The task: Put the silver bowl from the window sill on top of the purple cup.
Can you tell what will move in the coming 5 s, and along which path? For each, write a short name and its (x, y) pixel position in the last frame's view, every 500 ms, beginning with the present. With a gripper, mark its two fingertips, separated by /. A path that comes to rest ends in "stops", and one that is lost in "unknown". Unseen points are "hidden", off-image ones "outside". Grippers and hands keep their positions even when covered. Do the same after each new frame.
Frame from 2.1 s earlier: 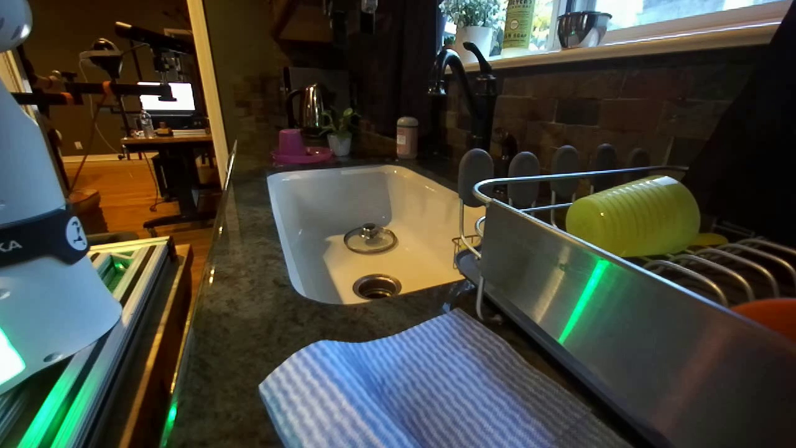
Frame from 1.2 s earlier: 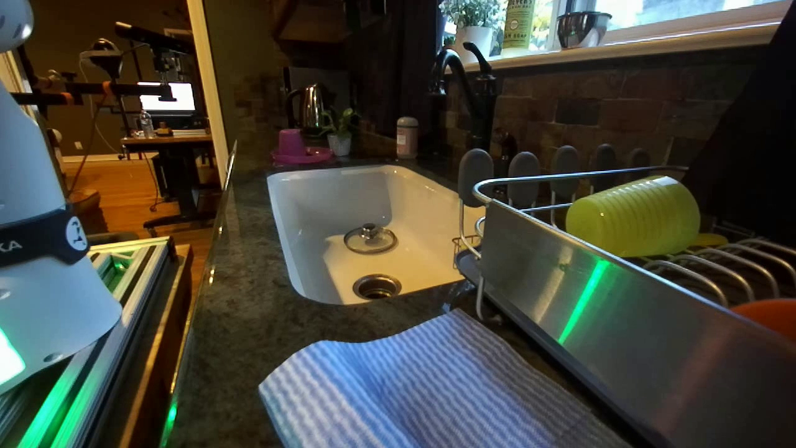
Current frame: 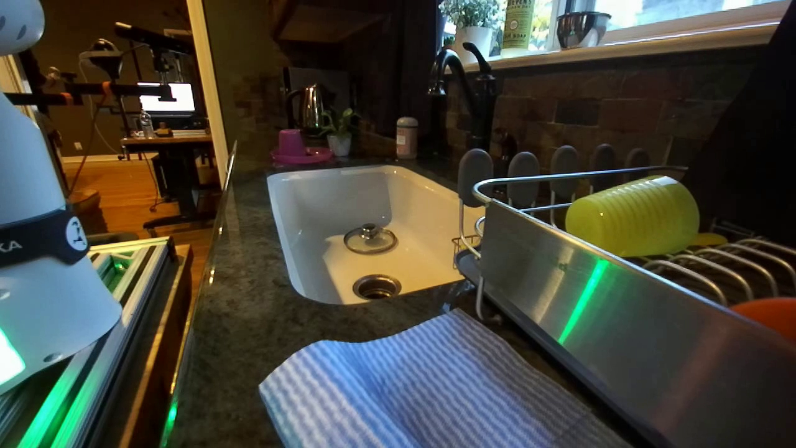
silver bowl: (583, 30) (583, 30) (583, 30) (583, 30) (583, 30) (583, 30) (583, 30) (583, 30) (580, 29) (562, 21) (498, 9)
gripper: outside outside outside outside outside outside (587, 19)/(589, 6) (579, 33)/(581, 26) (581, 30)/(581, 29) (569, 18)/(569, 18) (501, 1)/(501, 1)

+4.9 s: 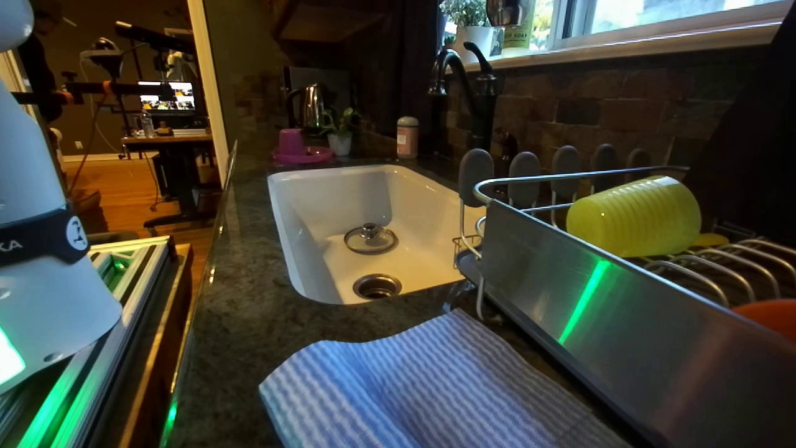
silver bowl: (506, 9) (442, 14) (414, 22) (386, 42) (356, 67) (346, 77) (337, 80) (329, 82) (311, 84) (286, 87) (276, 93)
gripper: (511, 4)/(511, 4) (437, 10)/(436, 10) (433, 14)/(433, 15) (396, 43)/(395, 43) (365, 74)/(363, 74) (367, 74)/(366, 74) (331, 77)/(329, 77) (342, 76)/(340, 76) (334, 82)/(333, 82) (287, 81)/(286, 80) (294, 97)/(293, 96)

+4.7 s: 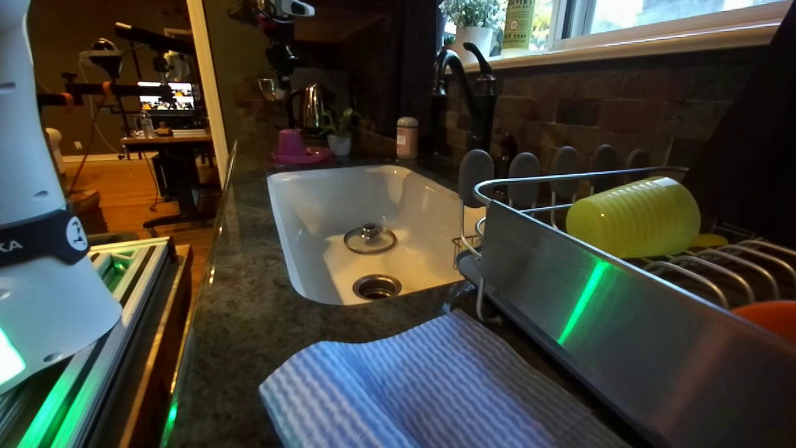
silver bowl: (275, 88) (278, 98) (281, 107) (282, 114) stops
gripper: (287, 87)/(286, 87) (293, 99)/(292, 98) (291, 106)/(290, 106) (291, 114)/(290, 114) (297, 115)/(296, 115) (296, 117)/(295, 116) (297, 118)/(296, 117) (296, 118)/(294, 117) (299, 116)/(290, 113) (299, 117)/(291, 113) (285, 94)/(273, 89)

